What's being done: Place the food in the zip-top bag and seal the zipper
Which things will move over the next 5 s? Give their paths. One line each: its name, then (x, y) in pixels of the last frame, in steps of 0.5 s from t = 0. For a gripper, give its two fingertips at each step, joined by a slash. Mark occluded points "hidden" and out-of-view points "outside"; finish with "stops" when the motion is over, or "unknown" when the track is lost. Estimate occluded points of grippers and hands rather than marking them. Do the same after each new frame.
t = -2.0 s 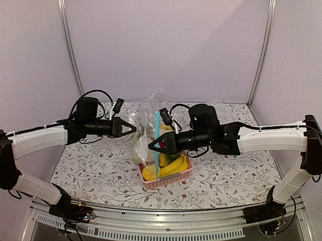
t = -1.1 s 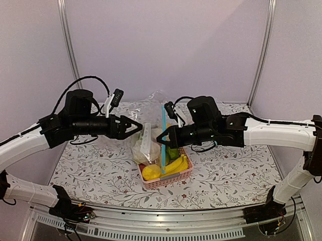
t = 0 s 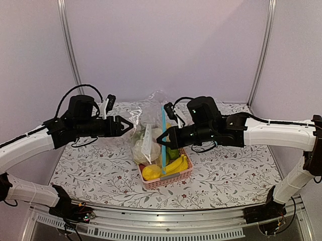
clear zip-top bag with blue zipper: (148, 138) (146, 138) (143, 140) (141, 141) (141, 141) (140, 140) (138, 139) (135, 137) (133, 136) (132, 136) (130, 136)
robot's left gripper: (123, 127)/(132, 125) (131, 127)/(131, 127) (125, 133)/(125, 133) (124, 133)/(124, 133) (124, 133)/(124, 133) (124, 132)/(124, 132) (124, 133)/(124, 133) (124, 134)/(124, 134) (126, 136)/(126, 136) (122, 141)/(122, 141) (121, 146)/(121, 146)
robot's right gripper: (158, 141)/(158, 141) (155, 141)/(159, 141) (157, 140)/(163, 140) (163, 140)/(168, 142) (160, 143)/(166, 145) (157, 141)/(162, 144) (155, 141)/(160, 144) (153, 138)/(155, 140) (149, 137)/(150, 138) (150, 134)/(151, 135) (157, 137)/(161, 139)

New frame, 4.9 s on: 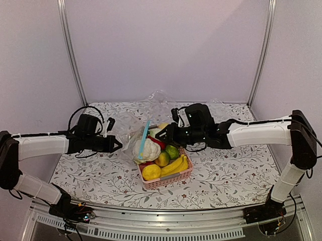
robot's left gripper: (121, 146)/(121, 146) (123, 146)/(123, 146) (125, 145)/(125, 145) (127, 146)/(127, 146) stops
robot's right gripper: (156, 136)/(160, 138) (151, 134)/(157, 137) (151, 129)/(157, 133) (151, 127)/(157, 131) (148, 122)/(155, 127) (147, 120)/(153, 125) (147, 123)/(151, 126) (147, 123)/(151, 126) (146, 123)/(149, 126) (144, 124)/(147, 127) (141, 124)/(144, 126)

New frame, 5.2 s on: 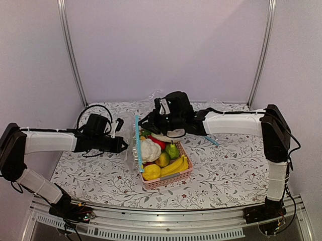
clear zip-top bag with blue zipper: (130, 141) (127, 142) (127, 142) (130, 139) (136, 138) (137, 139) (136, 139) (132, 137) (135, 139) stops
robot's left gripper: (128, 147)/(128, 147) (127, 148)/(127, 148) (127, 148)/(127, 148) (112, 136)/(125, 137) (119, 120)/(128, 120) (133, 124)/(140, 123) (135, 125)/(140, 125) (132, 127)/(134, 127) (130, 128)/(130, 128) (131, 125)/(137, 125) (137, 130)/(142, 129)
robot's right gripper: (139, 124)/(142, 126) (136, 128)/(139, 129) (134, 132)/(134, 132) (137, 126)/(137, 126) (144, 123)/(144, 123) (143, 125)/(143, 125) (140, 125)/(140, 126) (138, 126)/(138, 126) (143, 126)/(144, 126) stops

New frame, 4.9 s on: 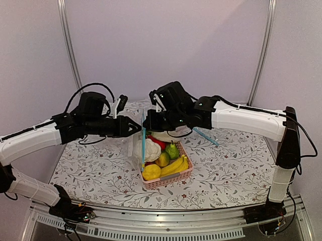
clear zip-top bag with blue zipper: (136, 139) (137, 139) (136, 139) (134, 138) (128, 136) (121, 133) (119, 132) (119, 132) (119, 132) (118, 134) (116, 141)
robot's left gripper: (136, 129)/(141, 128) (137, 134)/(143, 133) (139, 135)/(141, 135) (134, 132)/(134, 132) (124, 131)/(124, 131) (110, 127)/(110, 127) (105, 126)/(105, 126) (105, 127)/(105, 127) (105, 127)/(105, 127) (104, 126)/(104, 126) (105, 137)/(105, 137)
robot's right gripper: (144, 125)/(144, 125) (143, 125)/(143, 125) (142, 126)/(142, 126) (145, 126)/(145, 126) (143, 133)/(145, 133) (142, 131)/(159, 132) (155, 154)/(172, 152) (147, 174)/(163, 168) (150, 175)/(163, 171) (152, 169)/(163, 166) (158, 158)/(169, 155)

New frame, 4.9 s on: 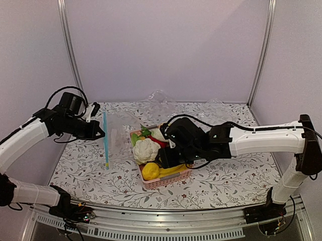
clear zip-top bag with blue zipper: (117, 139) (113, 147) (115, 150) (116, 151) (117, 151) (118, 150) (123, 151) (125, 149) (127, 149) stops
yellow lemon: (150, 171) (150, 171) (150, 171) (151, 172) (153, 171) (155, 159) (150, 141) (139, 137) (136, 139) (141, 144) (142, 147)
white cauliflower: (146, 151) (146, 151) (146, 151) (146, 151) (146, 150) (144, 144) (145, 147) stops
robot's left gripper: (104, 135)/(104, 135) (103, 143)/(103, 143) (112, 148)/(112, 148) (117, 150)/(117, 150) (118, 149)/(118, 149) (120, 148)/(120, 148) (127, 148)/(127, 148) (132, 146)/(132, 146) (132, 144)/(132, 144) (131, 144)/(131, 144) (134, 142)/(134, 142)
robot's right gripper: (156, 160)/(167, 157) (158, 157)/(169, 154) (146, 168)/(164, 163) (144, 170)/(159, 166) (148, 169)/(160, 166) (152, 154)/(164, 152) (150, 136)/(161, 134) (133, 132)/(143, 131) (136, 135)/(147, 134) (141, 138)/(152, 137) (141, 141)/(152, 141)

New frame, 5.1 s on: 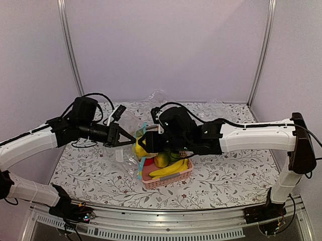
clear zip-top bag with blue zipper: (129, 148) (132, 146) (131, 143) (126, 144) (116, 137) (115, 140) (118, 143) (118, 141) stops
yellow lemon: (142, 147) (138, 148) (131, 147) (123, 148) (117, 145) (117, 152) (120, 156) (120, 153) (120, 150) stops
robot's left gripper: (135, 141)/(135, 141) (137, 137)/(137, 137) (129, 133)/(129, 133) (119, 136)/(119, 136) (107, 129)/(107, 129) (106, 132)/(106, 132) (110, 136)/(110, 136) (109, 133)/(109, 133) stops
robot's right gripper: (140, 141)/(151, 141) (137, 140)/(148, 140) (133, 139)/(149, 138) (135, 125)/(153, 123) (162, 136)/(182, 132) (166, 148)/(182, 145) (159, 160)/(174, 157) (157, 162)/(170, 160) (157, 159)/(170, 156) (155, 158)/(167, 155) (156, 158)/(167, 155)

